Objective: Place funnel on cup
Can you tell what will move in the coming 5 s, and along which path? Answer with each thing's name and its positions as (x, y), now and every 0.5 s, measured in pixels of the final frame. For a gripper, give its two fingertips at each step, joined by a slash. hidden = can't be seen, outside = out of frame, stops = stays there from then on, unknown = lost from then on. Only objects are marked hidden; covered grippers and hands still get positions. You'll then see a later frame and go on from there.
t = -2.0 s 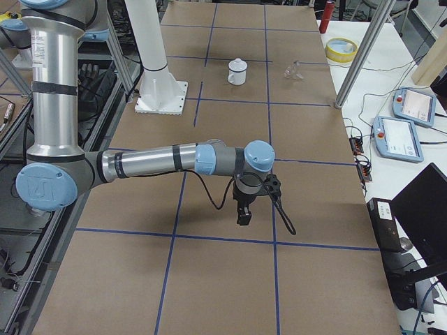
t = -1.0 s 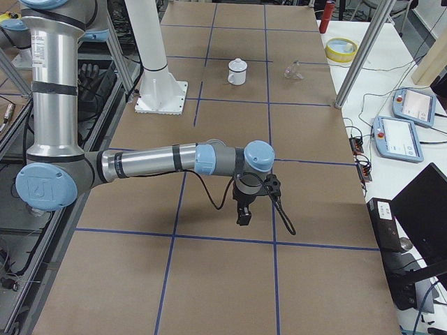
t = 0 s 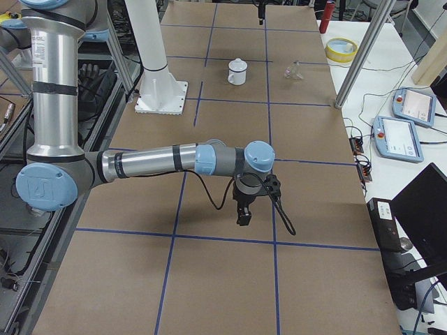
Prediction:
white lid with knob: (237, 64) (237, 64) (237, 64) (237, 64) (237, 64) (237, 64) (237, 64) (237, 61) (238, 55) (234, 53) (232, 55)
robot's left gripper: (262, 23)/(260, 28) (248, 48)/(249, 54) (239, 57)/(241, 65) (236, 60)/(238, 68) (236, 60)/(237, 67) (236, 60)/(238, 67) (236, 61)/(238, 67) (236, 61)/(236, 64) (237, 51)/(237, 54) (233, 44)/(232, 46) (231, 56)/(231, 59)

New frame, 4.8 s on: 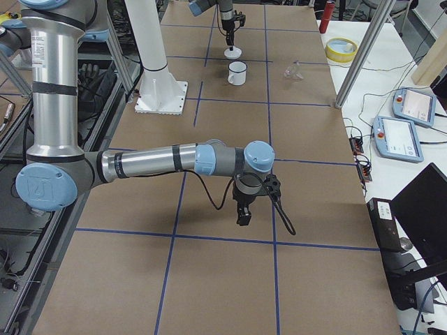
white lid with knob: (233, 52) (232, 58) (231, 63) stops
clear funnel: (293, 70) (293, 70) (293, 70) (293, 70) (293, 70) (293, 70) (293, 70) (293, 70) (293, 70) (288, 65) (278, 54)
robot's left gripper: (232, 50)/(231, 53) (231, 59)/(230, 62) (231, 61)/(230, 64) (231, 59)/(230, 64) (241, 51)/(243, 56) (263, 56)/(271, 55) (285, 64)/(296, 58) (291, 68)/(301, 62) (295, 68)/(299, 66) (299, 63)/(300, 63) (296, 55)/(296, 54)

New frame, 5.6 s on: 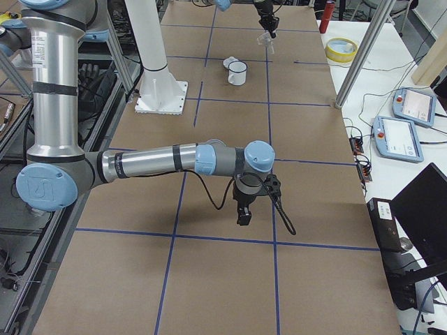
clear funnel: (266, 41) (253, 49) (240, 57) (238, 61) (238, 65) stops
robot's left gripper: (273, 41)/(273, 41) (254, 46)/(254, 46) (244, 62)/(244, 63) (242, 70)/(243, 71) (239, 72)/(240, 73) (238, 70)/(240, 75) (243, 53)/(243, 61) (255, 27)/(251, 34) outside/(246, 5) outside outside/(235, 2)

